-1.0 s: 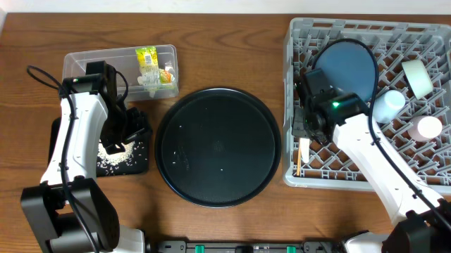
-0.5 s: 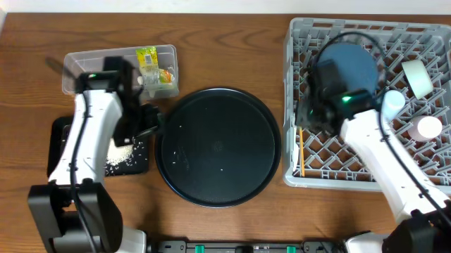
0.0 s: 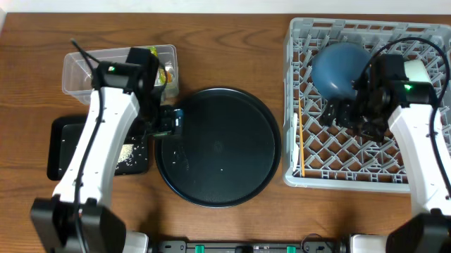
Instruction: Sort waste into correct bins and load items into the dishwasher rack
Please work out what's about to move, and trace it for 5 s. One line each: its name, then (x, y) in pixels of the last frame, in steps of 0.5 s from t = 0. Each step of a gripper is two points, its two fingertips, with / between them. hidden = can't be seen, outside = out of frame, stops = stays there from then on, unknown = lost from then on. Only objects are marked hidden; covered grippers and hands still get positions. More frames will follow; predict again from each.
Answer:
robot's left gripper: (142, 142)/(179, 137) (117, 157)/(157, 152) (104, 181)/(146, 178) (104, 181)/(146, 178) (104, 181)/(146, 178) (104, 181)/(146, 178) (104, 181)/(146, 178) (104, 181)/(146, 178) (103, 182)/(145, 178) (103, 169)/(141, 159) (112, 147)/(146, 139)
robot's right gripper: (322, 121)/(356, 132) (347, 135)/(387, 145) (349, 177)/(390, 189) (349, 177)/(390, 189) (352, 163)/(395, 170) (347, 136)/(390, 139) (336, 142)/(377, 144) stops

